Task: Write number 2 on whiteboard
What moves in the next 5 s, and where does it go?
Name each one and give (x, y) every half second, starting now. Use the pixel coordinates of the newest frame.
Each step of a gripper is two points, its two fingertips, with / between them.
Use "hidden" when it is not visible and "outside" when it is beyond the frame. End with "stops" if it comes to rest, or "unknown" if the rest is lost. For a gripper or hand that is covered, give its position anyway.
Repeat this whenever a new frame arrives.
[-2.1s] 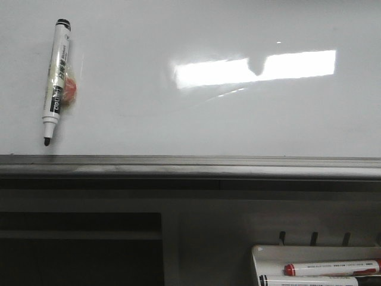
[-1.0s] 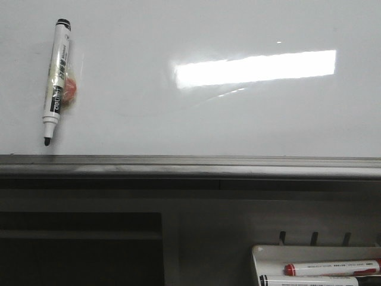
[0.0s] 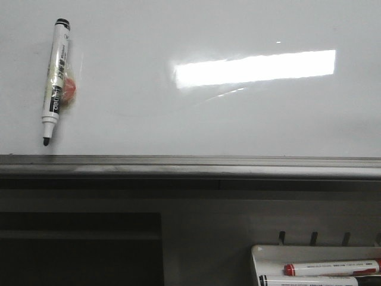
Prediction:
white marker with taped red magnet: (57, 80) (57, 80) (57, 80) (57, 80) (57, 80) (60, 78) (72, 54) (87, 54) (103, 76) (130, 86) (169, 51)
left gripper: outside outside outside (34, 24)/(14, 18) (81, 86)/(50, 78) (82, 112)/(49, 107) (79, 98)/(54, 94) (86, 99)/(65, 87) (93, 120)/(76, 97) (81, 107)/(67, 80) (30, 17)/(12, 5)
right gripper: outside outside outside outside outside outside outside outside outside (146, 52)/(164, 57) (184, 25)/(196, 30)

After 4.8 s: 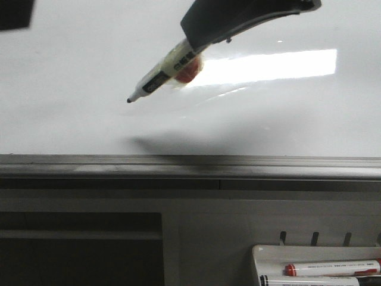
white marker with taped red magnet: (172, 65) (166, 29) (186, 16) (159, 83) (225, 95) (200, 68) (145, 38) (120, 28) (79, 27) (35, 74) (40, 73)
left gripper: (30, 17)/(12, 5) outside outside outside outside outside (133, 85)/(109, 41) (124, 75)/(94, 46) (92, 69)/(61, 54) (53, 105)/(24, 100) (69, 100)/(28, 102)
right gripper: (188, 37)/(201, 43) (178, 6)/(189, 10) outside (160, 89)/(171, 92) (241, 80)/(253, 83) (222, 47)/(236, 50) (172, 8)/(188, 10) (152, 0)/(169, 0) outside outside outside

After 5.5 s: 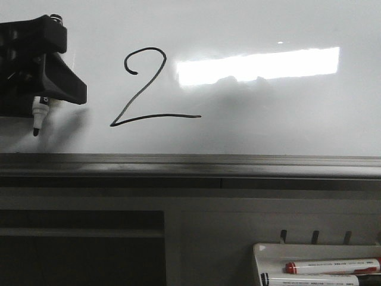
left gripper: (85, 94)/(33, 104) (64, 70)/(15, 84) outside outside outside outside outside outside outside outside outside

